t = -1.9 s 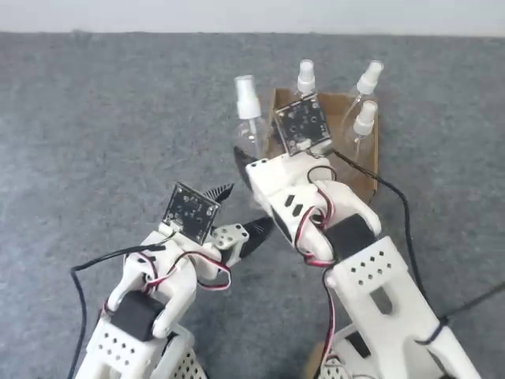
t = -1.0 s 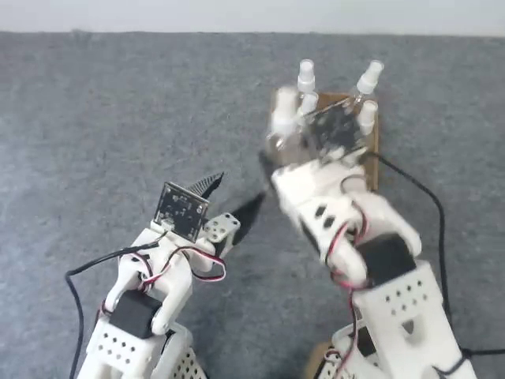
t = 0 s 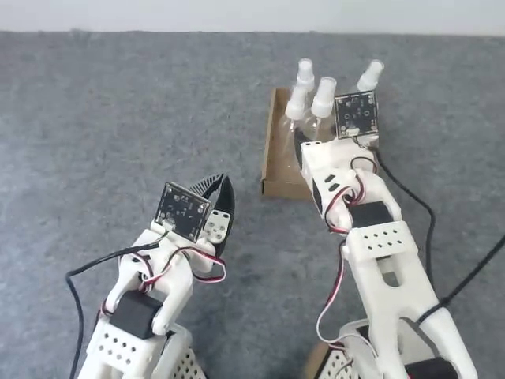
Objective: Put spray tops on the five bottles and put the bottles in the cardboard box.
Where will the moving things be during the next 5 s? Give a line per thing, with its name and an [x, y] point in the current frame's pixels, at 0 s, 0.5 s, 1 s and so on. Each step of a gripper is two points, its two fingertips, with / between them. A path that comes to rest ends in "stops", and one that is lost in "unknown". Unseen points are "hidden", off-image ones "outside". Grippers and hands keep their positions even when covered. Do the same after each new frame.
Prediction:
clear spray bottle with white top: [316, 129] [316, 137] [316, 144] [317, 152] [318, 157] [320, 157] [323, 157] [317, 161] [324, 160] [318, 161] [316, 162]
right gripper: [296, 128]/[334, 124] [296, 137]/[334, 133] [296, 146]/[334, 142] [297, 155]/[334, 151] [298, 160]/[336, 157] [301, 161]/[341, 158] [305, 161]/[349, 159] [297, 163]/[347, 160] [306, 156]/[353, 155] [315, 175]/[353, 173] [331, 192]/[355, 191]

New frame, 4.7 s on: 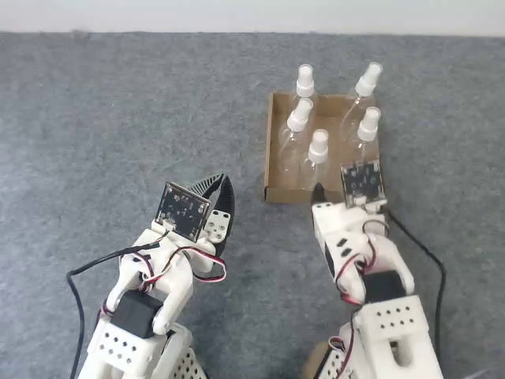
left gripper: [223, 174]/[228, 175] [211, 170]/[216, 170] [178, 160]/[184, 159] [143, 176]/[148, 177] [138, 195]/[144, 195] [143, 227]/[149, 227] [144, 235]/[150, 235] stops
right gripper: [319, 182]/[353, 181] [339, 199]/[356, 198] [350, 217]/[356, 217] [349, 236]/[355, 235] [348, 255]/[354, 254] stops

